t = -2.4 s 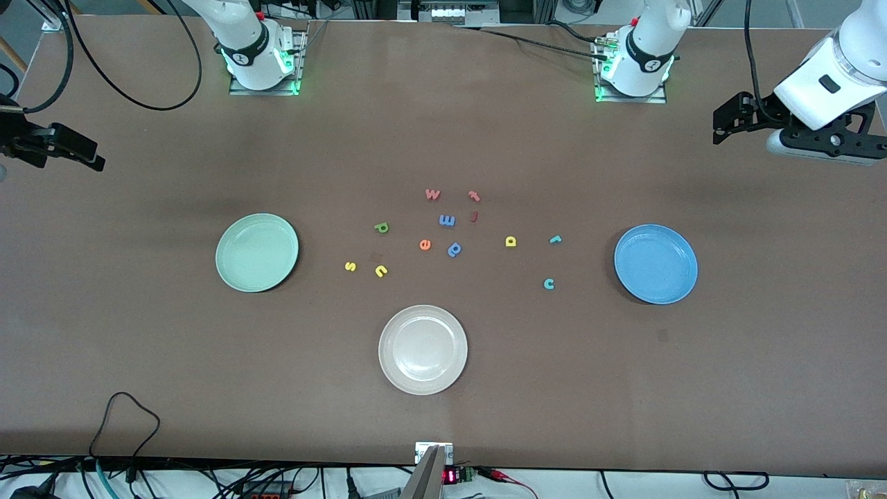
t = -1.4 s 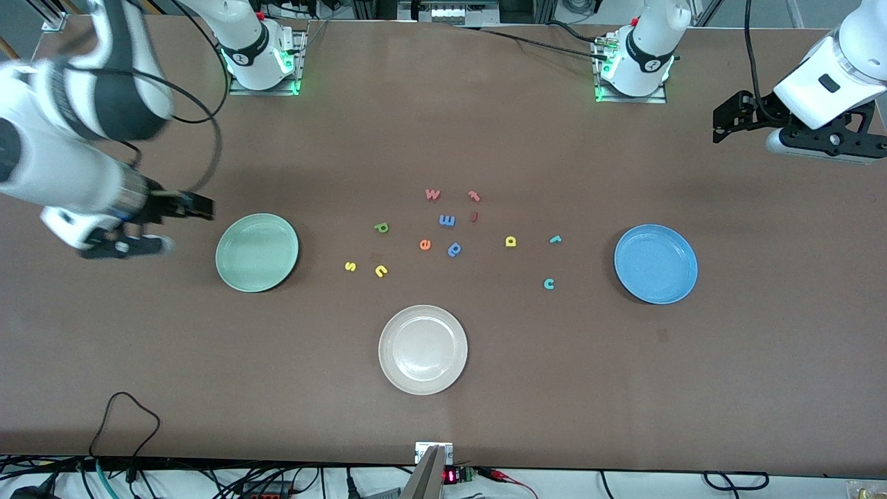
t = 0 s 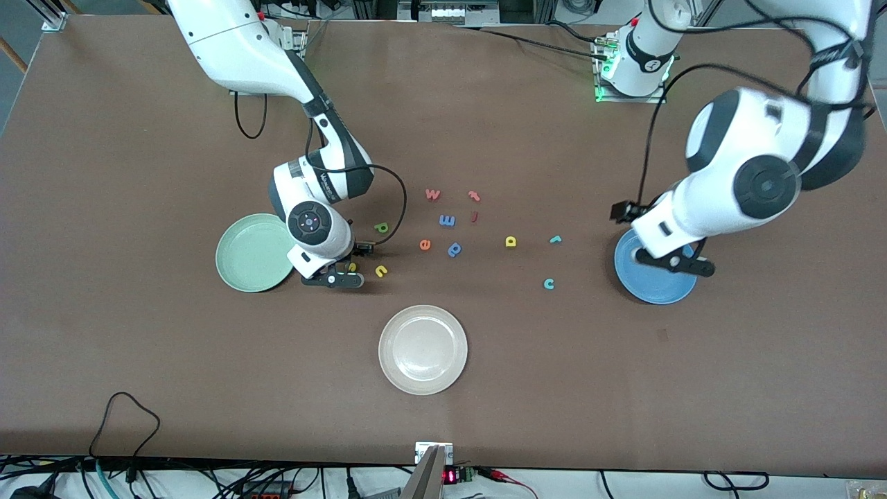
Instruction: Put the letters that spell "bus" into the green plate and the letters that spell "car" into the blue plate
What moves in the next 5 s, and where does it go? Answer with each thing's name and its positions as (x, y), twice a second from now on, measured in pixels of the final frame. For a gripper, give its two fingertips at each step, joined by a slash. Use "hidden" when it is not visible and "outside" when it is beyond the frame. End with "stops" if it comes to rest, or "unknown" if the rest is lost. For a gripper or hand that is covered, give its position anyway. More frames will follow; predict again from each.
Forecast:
robot's left gripper: (620, 218)/(665, 227) (581, 268)/(622, 272) (574, 278)/(613, 282) (573, 281)/(611, 284) (572, 282)/(611, 285) (572, 282)/(611, 285) (572, 282)/(611, 285) (561, 283)/(596, 287) (546, 281)/(579, 285) (536, 277)/(566, 282) (539, 276)/(565, 278)
robot's right gripper: (335, 252)/(361, 253) (339, 262)/(361, 263) (340, 264)/(361, 267) (341, 265)/(357, 268) (345, 266)/(355, 268) (304, 258)/(315, 260) (264, 252)/(275, 254) (257, 252)/(269, 253) (249, 251)/(261, 252) (254, 251)/(265, 252) (246, 251)/(269, 254)

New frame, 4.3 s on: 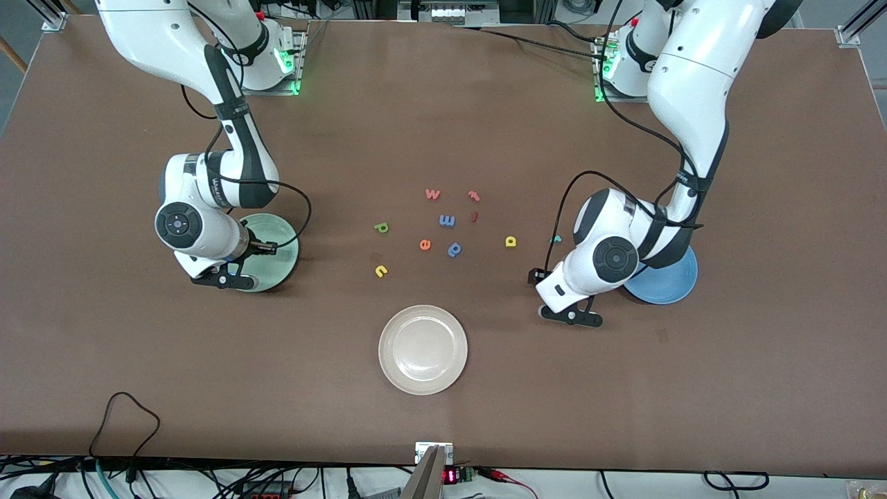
robot's left gripper: (539, 279)/(570, 284) (539, 276)/(565, 279) (539, 278)/(561, 280) (544, 278)/(560, 280) (547, 278)/(556, 279) (568, 282)/(577, 282) (636, 278)/(646, 278) (656, 261)/(667, 261) (649, 258)/(664, 258) (631, 258)/(671, 262) (556, 249)/(594, 249)
robot's right gripper: (253, 250)/(264, 251) (251, 250)/(266, 252) (232, 250)/(270, 256) (232, 249)/(270, 255) (251, 248)/(290, 252) (292, 249)/(330, 252) (344, 236)/(379, 240) (362, 229)/(393, 233) (373, 227)/(399, 230) (379, 228)/(394, 230) (376, 226)/(390, 228)

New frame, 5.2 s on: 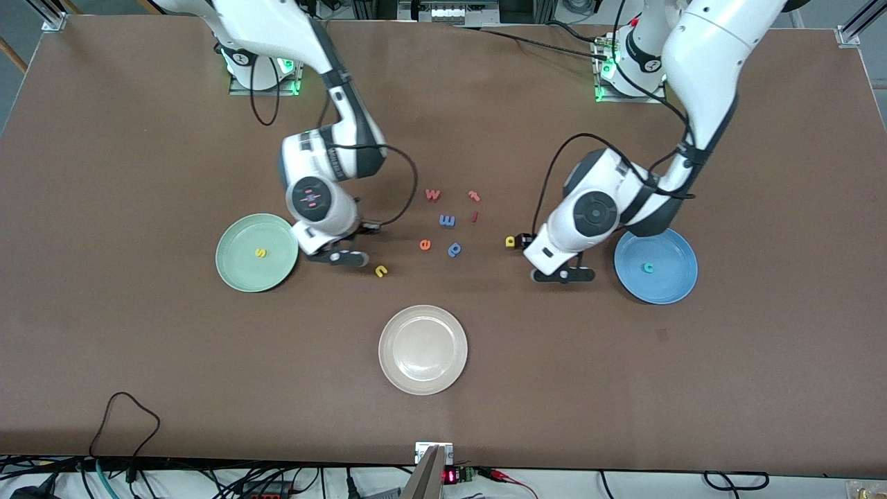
robot's left gripper: (527, 244)/(563, 243) (518, 245)/(550, 243) (507, 245)/(537, 243) (505, 237)/(530, 236) (507, 240)/(525, 239) (517, 242)/(527, 241) (591, 256)/(603, 255) (642, 261)/(653, 261) (640, 255)/(661, 255) (616, 254)/(654, 254) (571, 242)/(609, 238)
robot's right gripper: (348, 230)/(362, 232) (274, 243)/(289, 244) (264, 246)/(285, 248) (292, 263)/(329, 263) (346, 262)/(373, 256) (360, 271)/(383, 265) (364, 275)/(386, 268) (367, 274)/(386, 269) (372, 272)/(387, 267) (374, 272)/(385, 269) (312, 270)/(324, 268)

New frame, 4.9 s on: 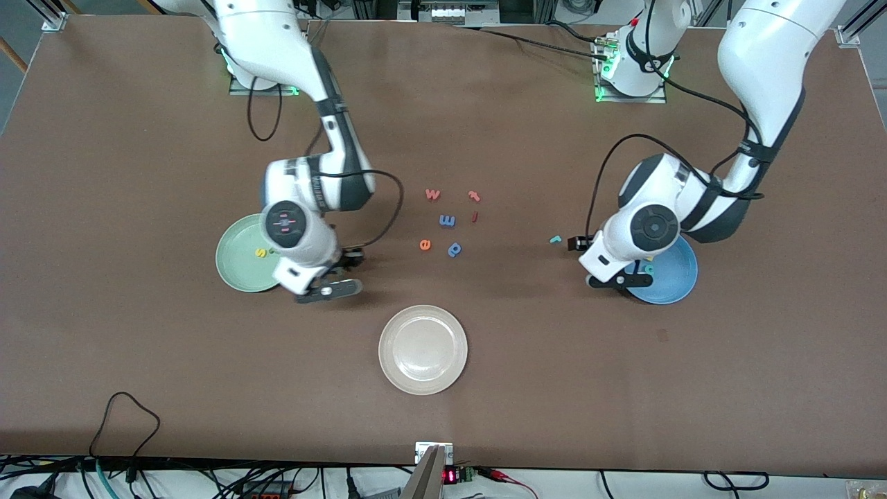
teal letter r: (556, 238) hidden hidden (556, 238) hidden hidden hidden hidden hidden hidden (626, 255)
robot's left gripper: (579, 243)/(617, 241) (540, 230)/(572, 228) (537, 224)/(568, 233) (531, 215)/(559, 230) (552, 227)/(574, 244) (549, 228)/(568, 242) (556, 234)/(561, 238) (588, 243)/(594, 246) (638, 249)/(645, 252) (631, 248)/(662, 262) (671, 236)/(720, 246)
robot's right gripper: (331, 270)/(343, 268) (238, 258)/(250, 255) (221, 252)/(233, 250) (236, 252)/(248, 251) (218, 259)/(250, 257) (213, 258)/(253, 261) (205, 249)/(249, 254) (178, 238)/(228, 242) (88, 214)/(140, 217) (20, 197)/(74, 202) (30, 197)/(84, 203)

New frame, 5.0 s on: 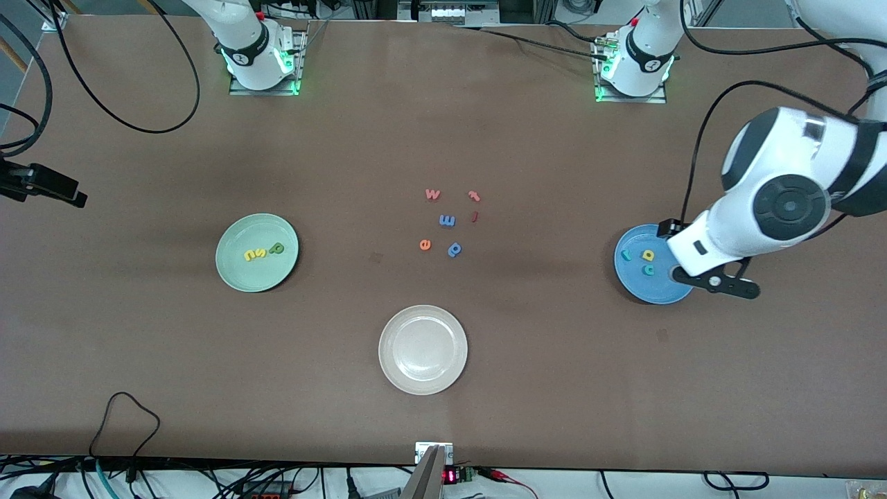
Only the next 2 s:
robot's left gripper: (671, 236)/(720, 246) (694, 235)/(747, 240) (723, 213)/(780, 211) (741, 186)/(799, 188) (739, 183)/(797, 185)
robot's right gripper: (30, 197)/(84, 203) (18, 190)/(72, 195) (45, 181)/(96, 185) (41, 171)/(93, 175) (42, 166)/(94, 170)

